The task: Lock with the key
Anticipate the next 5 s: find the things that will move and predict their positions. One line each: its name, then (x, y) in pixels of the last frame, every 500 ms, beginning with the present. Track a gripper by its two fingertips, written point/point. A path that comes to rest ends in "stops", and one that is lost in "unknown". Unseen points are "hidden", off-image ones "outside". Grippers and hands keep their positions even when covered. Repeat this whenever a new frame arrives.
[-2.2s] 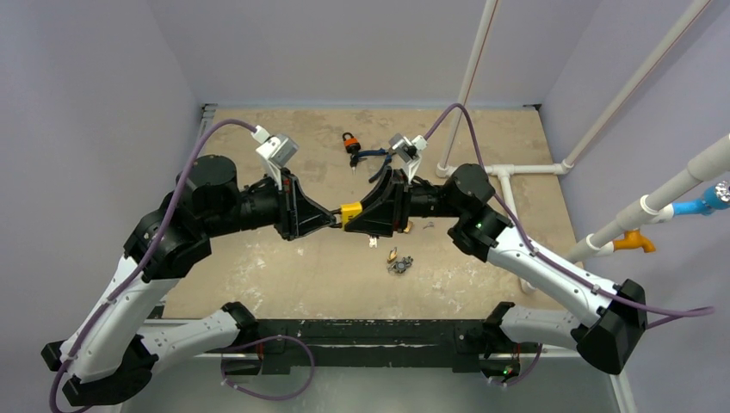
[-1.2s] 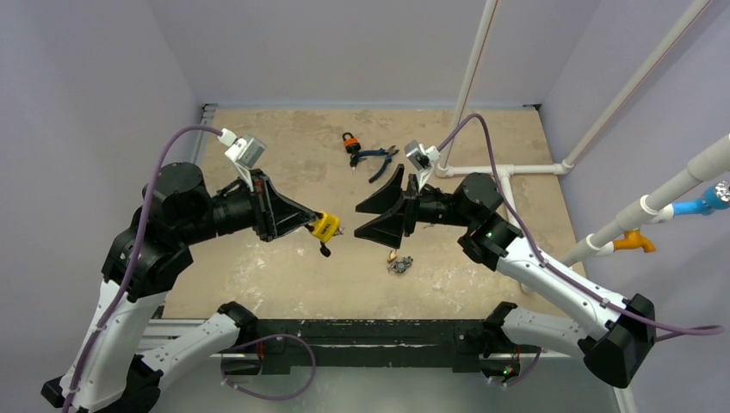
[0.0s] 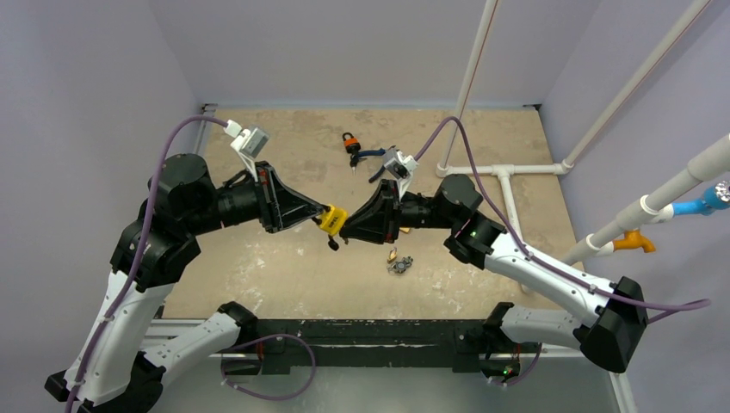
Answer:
yellow padlock: (331, 220) (329, 218) (321, 213) (324, 247) (337, 255) (329, 259) stops
robot's left gripper: (320, 205)/(321, 207) (316, 204)/(318, 206) (309, 200)/(311, 201) (319, 229)/(322, 229) (333, 240)/(335, 239) (316, 238)/(336, 233) (291, 209)/(323, 210) (266, 214)/(301, 218) stops
robot's right gripper: (340, 230)/(340, 226) (343, 227)/(343, 226) (350, 231)/(350, 230) (347, 237)/(348, 237) (349, 242)/(351, 241) (348, 237)/(349, 237) (334, 238)/(346, 234) (331, 164)/(358, 163) (346, 148)/(373, 144) (342, 149)/(361, 143) (347, 150)/(359, 146)

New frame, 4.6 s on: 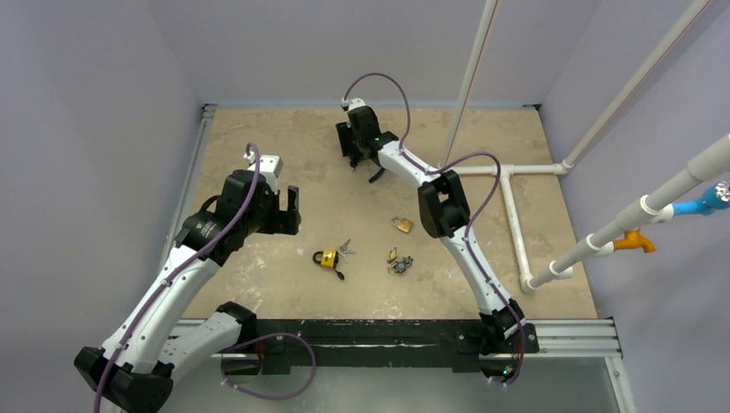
orange padlock: hidden hidden (342, 159) (341, 213) (345, 237) (344, 251) (343, 247) (344, 229) (345, 213) stops
black-headed keys: (354, 162) (354, 168) (355, 186) (363, 233) hidden (381, 268) (379, 263) (376, 242) (373, 219) (375, 218) hidden
robot's left gripper: (263, 214)/(298, 219) (263, 214)/(299, 219) (269, 216)/(303, 221) (298, 208)/(318, 216) (307, 215)/(318, 233) (323, 235)/(323, 255) (326, 248)/(325, 256) (327, 236)/(327, 238) (326, 209)/(327, 210) (323, 213)/(323, 215) (324, 213)/(324, 216)
robot's right gripper: (344, 148)/(359, 144) (347, 150)/(359, 147) (337, 157)/(350, 150) (349, 216)/(359, 202) (350, 250)/(353, 234) (352, 262)/(349, 244) (349, 254)/(347, 237) (345, 248)/(349, 214) (348, 230)/(353, 189) (356, 236)/(350, 195) (349, 225)/(345, 205)

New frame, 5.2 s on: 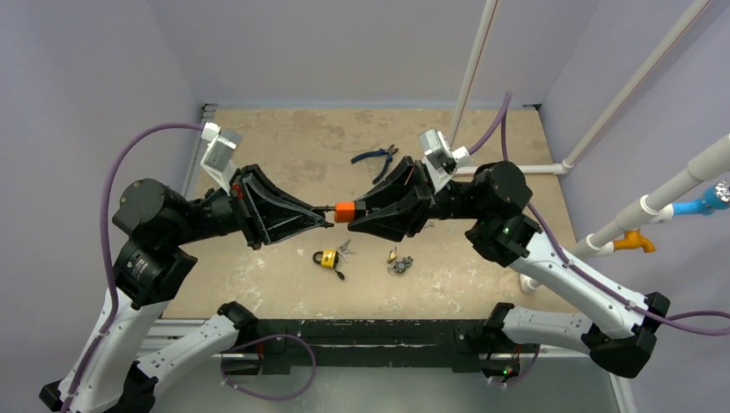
robot's right gripper: (349, 222)/(346, 207) (346, 221)/(344, 209) (347, 227)/(343, 216) (347, 228)/(344, 218) (346, 228)/(344, 218) (342, 226)/(339, 217) stops

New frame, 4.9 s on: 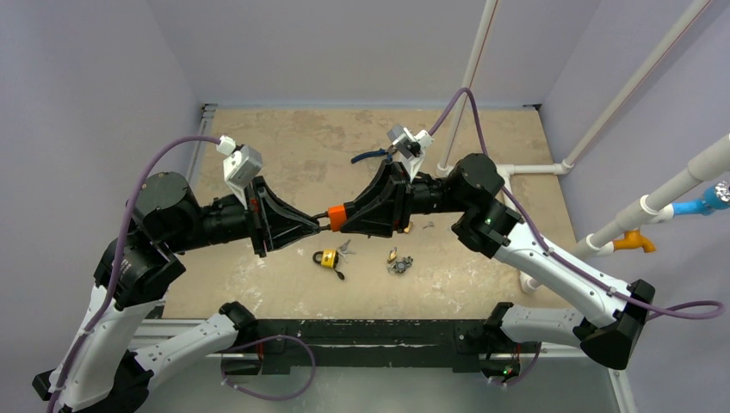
robot's left gripper: (322, 223)/(323, 226) (322, 224)/(323, 226) (322, 225)/(323, 228) (322, 224)/(323, 227) (323, 223)/(324, 226) (327, 222)/(328, 224) (326, 219)/(327, 222) (318, 205)/(319, 206) (316, 199)/(318, 200) (319, 201)/(320, 202) (317, 210)/(318, 212)
robot's right gripper: (338, 227)/(336, 219) (338, 227)/(336, 219) (337, 228)/(335, 220) (336, 228)/(334, 219) (333, 227)/(332, 219) (328, 232)/(327, 224) (327, 232)/(326, 224) (341, 249)/(335, 214) (355, 227)/(349, 204) (347, 215)/(345, 209) (346, 222)/(345, 215)

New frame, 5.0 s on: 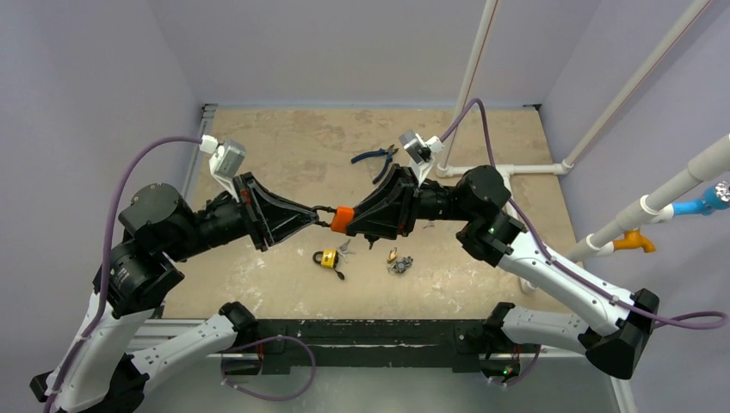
black-headed keys: (372, 237) (373, 239) (371, 239) (373, 238) (371, 235) (370, 235) (369, 236) (370, 237) (366, 233) (355, 225) (349, 222)
robot's left gripper: (317, 212)/(318, 213) (320, 221)/(321, 222) (323, 222)/(324, 224) (323, 220)/(324, 221) (324, 219)/(325, 221) (324, 219)/(325, 221) (325, 219)/(325, 221) (326, 221)/(327, 223) (327, 221)/(329, 225) (321, 219)/(322, 222) (314, 221)/(316, 223)
robot's right gripper: (346, 223)/(345, 216) (348, 230)/(346, 223) (347, 231)/(344, 224) (344, 226)/(342, 219) (343, 225)/(341, 218) (342, 225)/(340, 218) (341, 224)/(339, 217) (341, 226)/(339, 219) (337, 224)/(335, 217) (334, 225)/(332, 214) (352, 219)/(353, 195)

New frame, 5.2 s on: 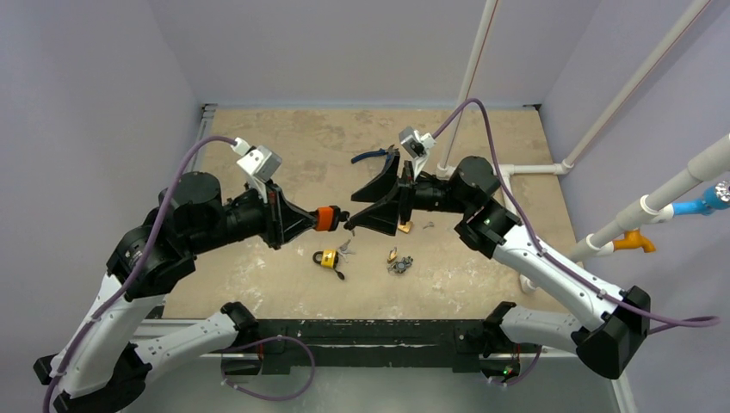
black-headed keys: (348, 222) (353, 217) (358, 225) (356, 227) (361, 228) (362, 218) (362, 212) (361, 207) (355, 212) stops
robot's left gripper: (315, 217)/(317, 219) (320, 210)/(322, 212) (319, 210)/(320, 211) (317, 211)/(319, 213) (318, 212)/(320, 214) (306, 218)/(307, 221) (304, 194)/(307, 195) (321, 201)/(324, 201) (325, 208)/(328, 207) (315, 206)/(334, 203) (290, 185)/(324, 185)
robot's right gripper: (350, 218)/(351, 197) (345, 218)/(346, 202) (346, 215)/(346, 213) (347, 217)/(347, 215) (352, 217)/(352, 216) (363, 217)/(363, 215) (361, 192)/(363, 191) (358, 204)/(359, 203) (350, 209)/(352, 209) (339, 208)/(348, 207) (329, 194)/(357, 190)

